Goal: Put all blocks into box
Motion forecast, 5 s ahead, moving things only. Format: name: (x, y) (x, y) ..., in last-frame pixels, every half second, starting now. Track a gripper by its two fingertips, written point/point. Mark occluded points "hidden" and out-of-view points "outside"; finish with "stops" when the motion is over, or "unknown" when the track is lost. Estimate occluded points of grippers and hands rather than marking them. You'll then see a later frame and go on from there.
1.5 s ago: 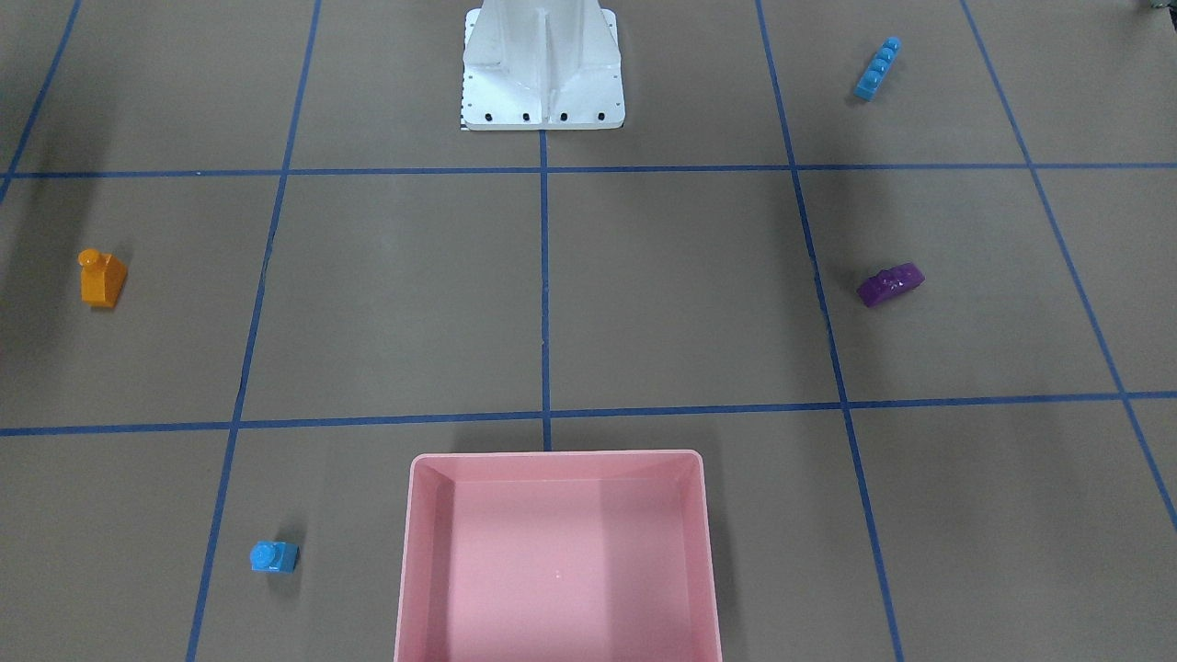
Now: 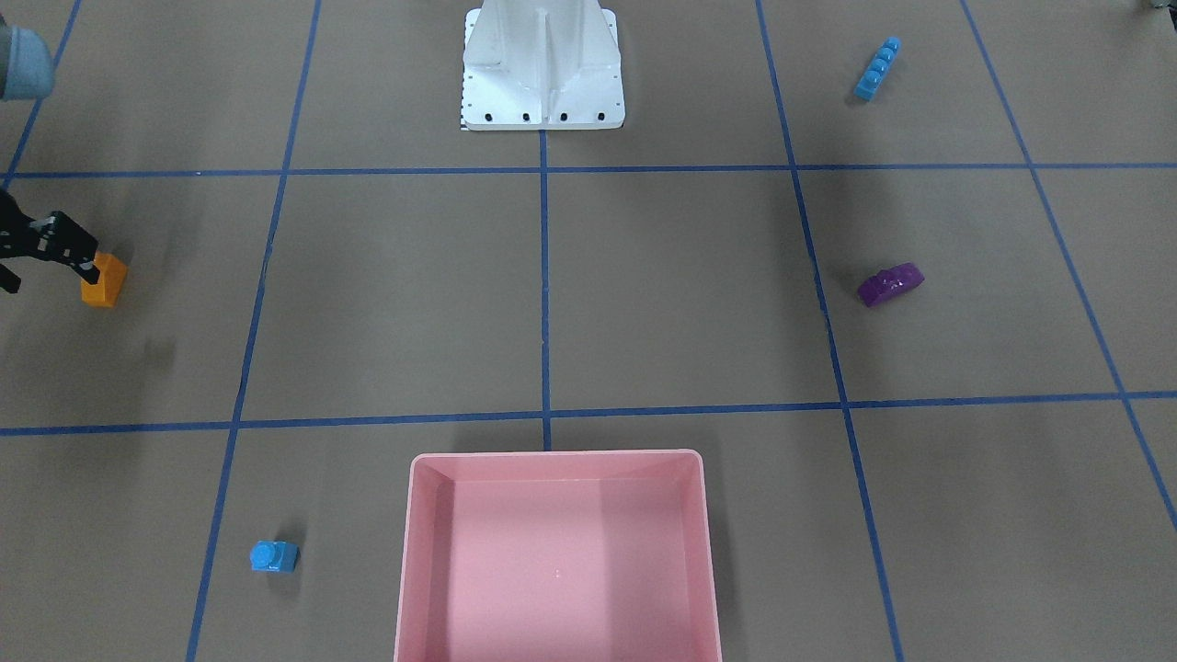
orange block: (101, 279) (101, 279) (101, 279) (127, 304) (223, 397) (319, 491) (405, 538) (487, 573) (504, 576) stops
robot's left gripper: outside outside outside outside outside outside outside outside outside/(1162, 237) (1030, 290)/(971, 251) (948, 297)/(896, 259)
robot's right gripper: (92, 280)/(19, 289) (125, 284)/(58, 290) (113, 287)/(84, 290) (117, 288)/(91, 291) (158, 348)/(132, 353) (313, 484)/(283, 486) (460, 585)/(426, 582) (515, 575)/(462, 570) (513, 537)/(424, 528) (453, 456)/(362, 450) (362, 379)/(268, 379)

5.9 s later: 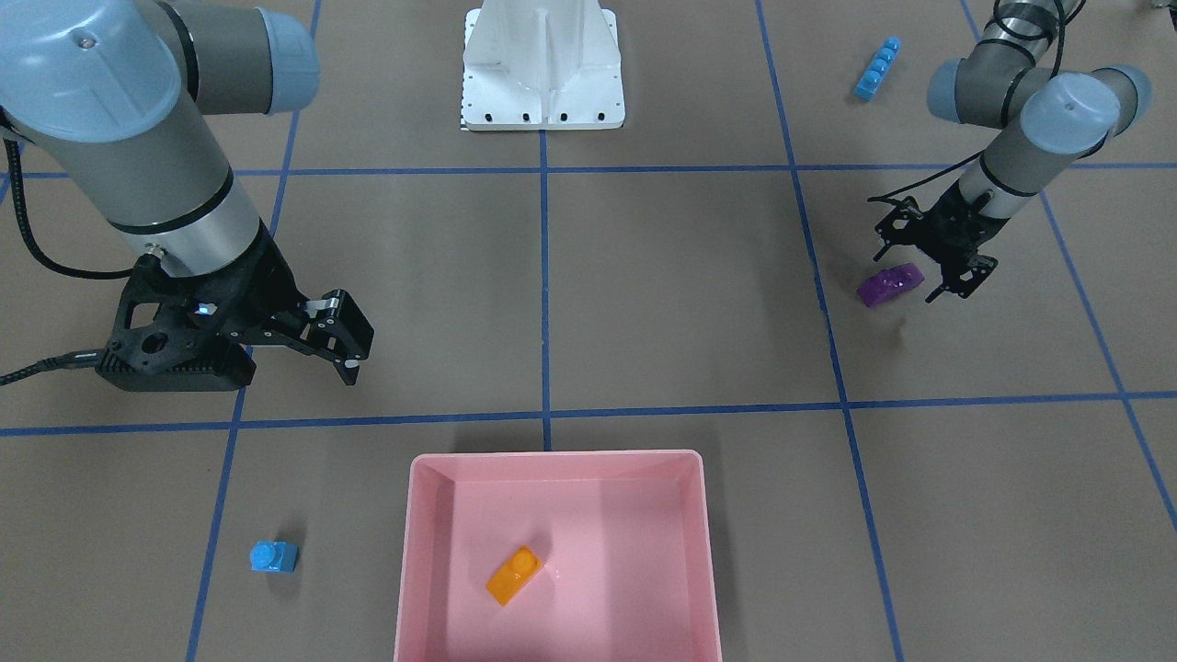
purple curved block: (890, 283) (868, 293) (845, 303) (788, 362) (702, 466) (630, 581) (638, 575) stops
small blue block: (274, 555) (274, 555) (274, 555) (274, 555) (274, 555) (274, 555) (274, 555) (281, 558) (324, 571) (367, 584) (406, 584)
robot's left gripper: (925, 298)/(879, 262) (904, 290)/(886, 276) (886, 289)/(866, 277) (793, 349)/(769, 343) (698, 507)/(671, 511) (678, 548)/(625, 558) (681, 513)/(601, 522) (684, 509)/(605, 516) (686, 505)/(607, 511) (775, 453)/(704, 450) (906, 380)/(842, 361)
robot's right gripper: (351, 377)/(256, 378) (352, 378)/(258, 378) (340, 383)/(245, 383) (289, 436)/(191, 438) (251, 539)/(158, 543) (247, 565)/(159, 568) (291, 547)/(208, 549) (308, 548)/(235, 551) (291, 563)/(262, 564) (353, 603)/(323, 596) (505, 548)/(450, 532)

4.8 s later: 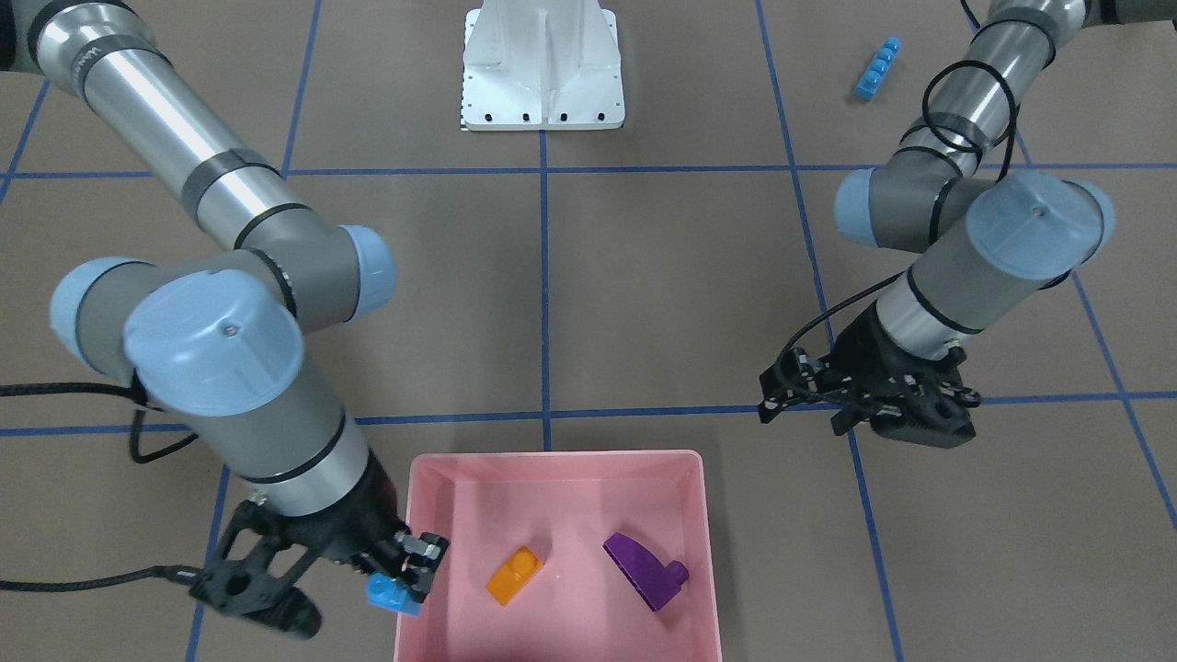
small blue block: (392, 592) (425, 573) (459, 553) (484, 539) stops
long blue block: (877, 68) (877, 68) (877, 68) (877, 68) (877, 69) (874, 72) (872, 76) (863, 87) (819, 134) (770, 194) (709, 293)
robot's left gripper: (865, 413)/(799, 397) (922, 315)/(861, 293) (939, 200)/(884, 177) (935, 130)/(886, 106) (907, 98)/(862, 74) (896, 84)/(857, 64) (891, 81)/(859, 65) (875, 90)/(858, 82) (829, 137)/(810, 130) (780, 197)/(758, 189) (717, 299)/(689, 294)
robot's right gripper: (457, 576)/(425, 566) (502, 486)/(414, 466) (404, 367)/(312, 357) (289, 296)/(199, 292) (265, 282)/(176, 279) (267, 282)/(177, 279) (267, 281)/(178, 278) (262, 283)/(171, 280) (216, 287)/(123, 288) (117, 269)/(17, 276) (4, 242)/outside

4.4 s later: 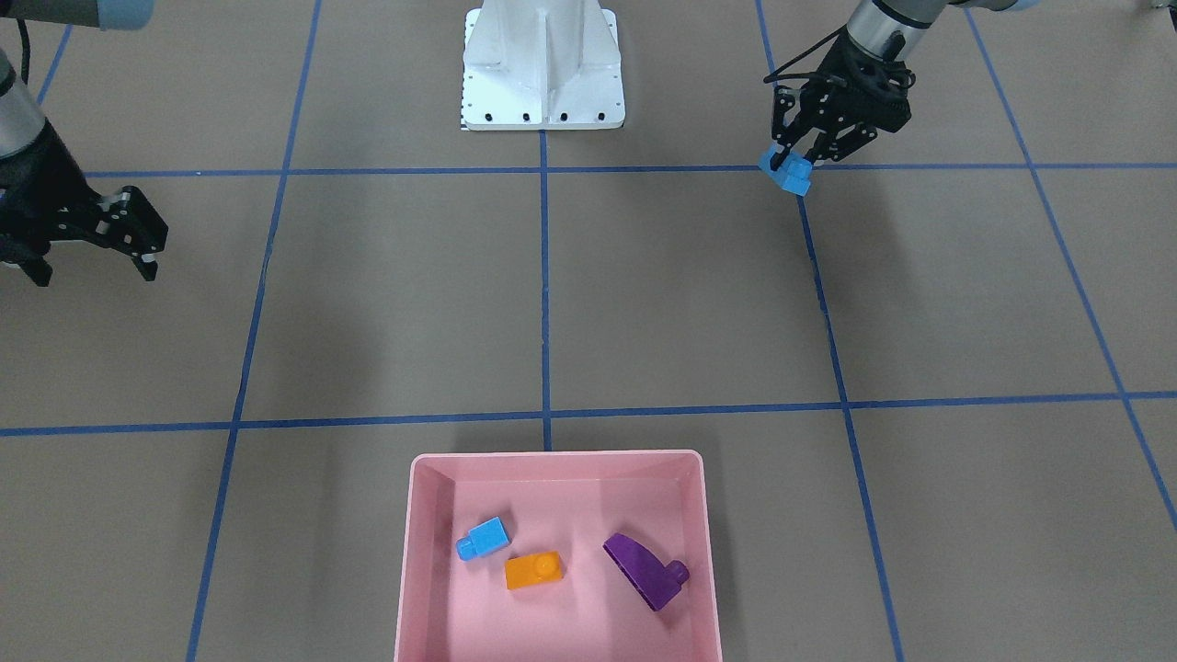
orange block: (533, 570) (533, 570) (532, 571) (520, 576) (508, 582) (497, 587) stops
long blue block: (785, 169) (724, 268) (664, 364) (624, 432) (585, 500) (548, 563) stops
robot's left gripper: (794, 181)/(772, 174) (737, 265)/(709, 260) (660, 415)/(628, 416) (644, 496)/(584, 508) (659, 456)/(575, 467) (684, 427)/(604, 434) (687, 414)/(607, 418) (677, 403)/(596, 405) (674, 400)/(593, 401) stops
robot's right gripper: (147, 275)/(49, 280) (24, 248)/outside outside outside outside outside outside outside outside outside outside

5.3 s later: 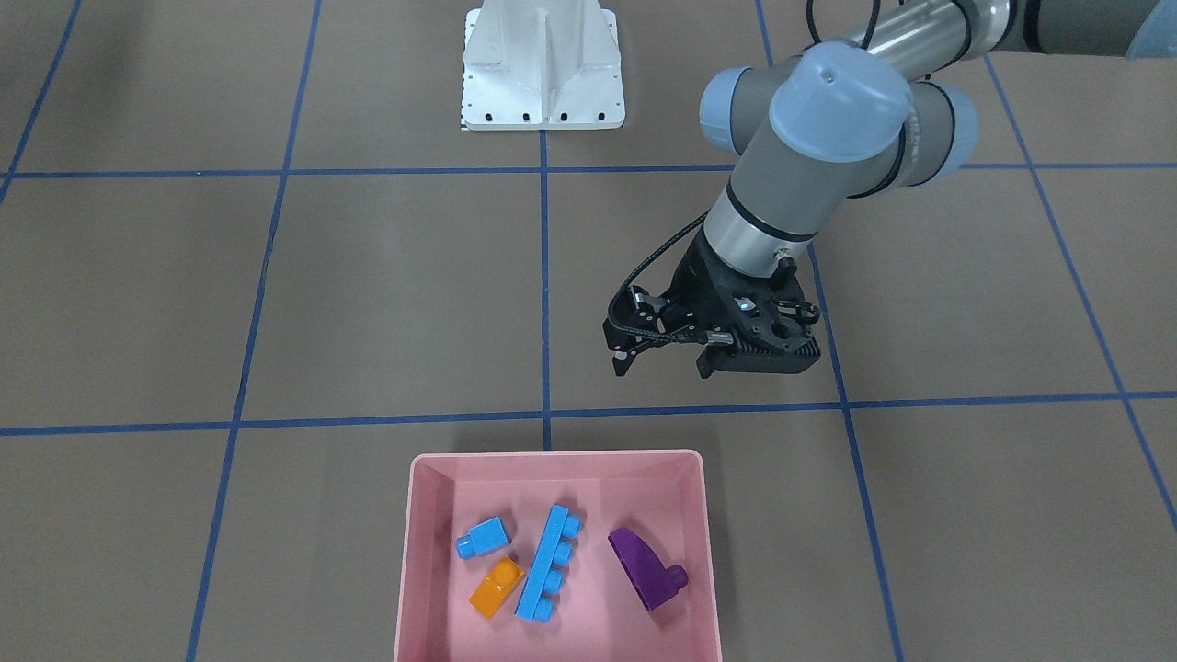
green block: hidden hidden hidden (153, 475) (393, 554) (455, 561) stops
robot's left gripper: (698, 374)/(621, 371) (762, 336)/(686, 327) (822, 340)/(746, 328) (899, 358)/(821, 342) (947, 367)/(867, 345) (952, 366)/(873, 344) (1011, 333)/(937, 318) (1165, 267)/(1097, 251) outside outside outside
robot's right gripper: outside outside outside (206, 472)/(171, 471) (421, 546)/(388, 543) (485, 552)/(403, 541) (339, 539)/(247, 535) (40, 460)/outside outside outside outside

